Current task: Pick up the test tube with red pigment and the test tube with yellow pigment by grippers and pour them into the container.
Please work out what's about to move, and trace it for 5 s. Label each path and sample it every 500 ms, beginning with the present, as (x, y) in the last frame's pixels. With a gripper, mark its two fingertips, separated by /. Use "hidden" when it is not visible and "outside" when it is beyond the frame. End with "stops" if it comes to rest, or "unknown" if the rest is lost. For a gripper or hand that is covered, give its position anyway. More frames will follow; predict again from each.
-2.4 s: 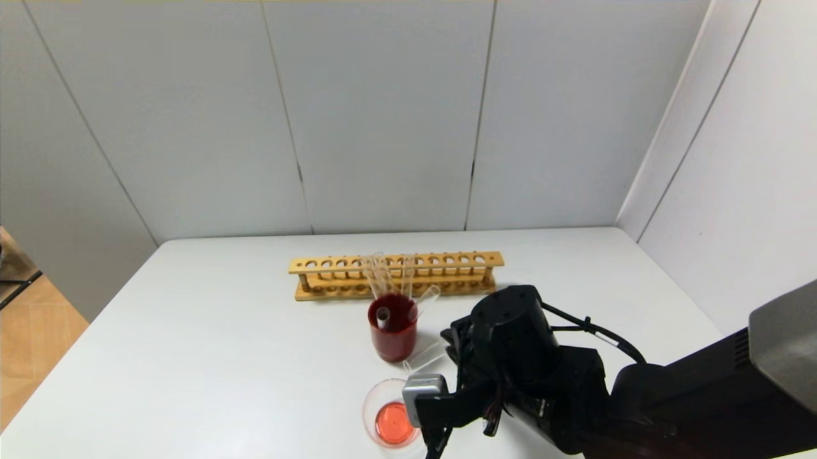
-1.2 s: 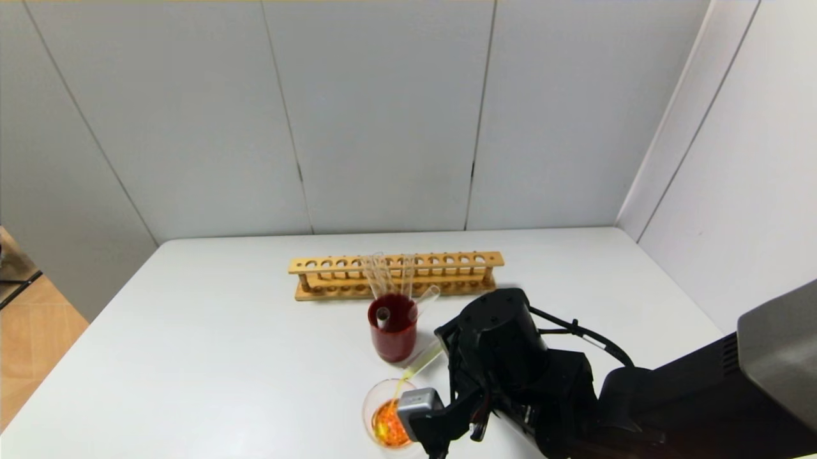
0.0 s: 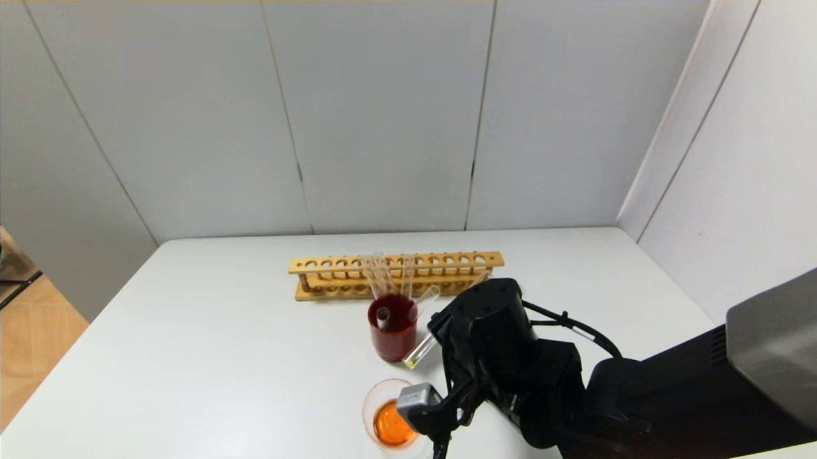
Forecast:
test tube with yellow pigment: (447, 320) (440, 319) (433, 321) (433, 323) (431, 324) (428, 314) (427, 280) (427, 250) (428, 269) (429, 287) (416, 283)
robot's right gripper: (443, 324)/(437, 316) (431, 324)/(425, 317) (429, 327)/(422, 321) (428, 334)/(421, 328) (428, 336)/(420, 329) (422, 327)/(416, 319) (400, 297)/(405, 286) (424, 244)/(436, 241) (443, 283)/(454, 283) (427, 278)/(438, 277) (415, 275)/(425, 275)

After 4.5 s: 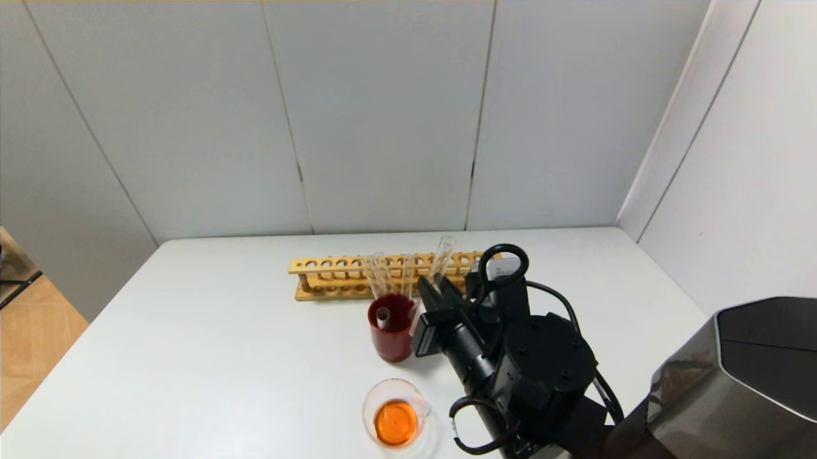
test tube with yellow pigment: (430, 287) (417, 283) (414, 294) (411, 306) (408, 317) (403, 331) (395, 328) (384, 320) stops
robot's right gripper: (428, 279)/(439, 279) (416, 274)/(426, 274) (414, 288)/(424, 288) (409, 304)/(419, 303) (405, 314)/(415, 312) (407, 327)/(417, 325) (399, 313)/(409, 311) (393, 306)/(403, 304) stops

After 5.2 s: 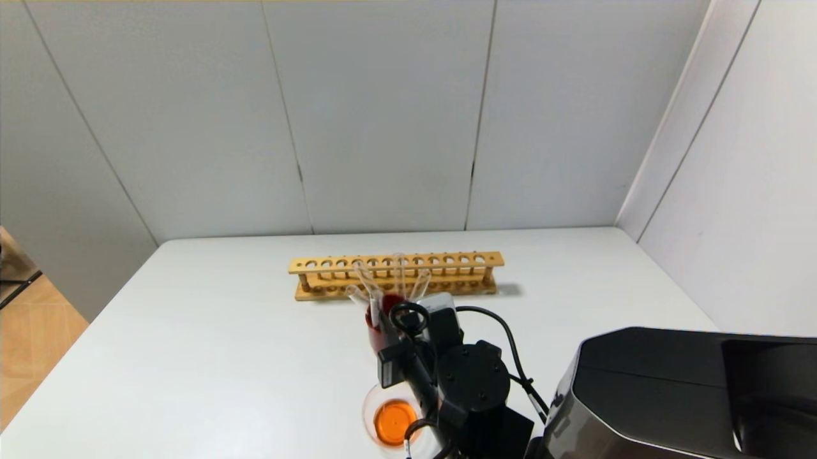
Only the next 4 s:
robot's right gripper: (385, 314)/(411, 308) (367, 313)/(429, 298) (381, 184)/(460, 173) outside outside outside outside outside outside

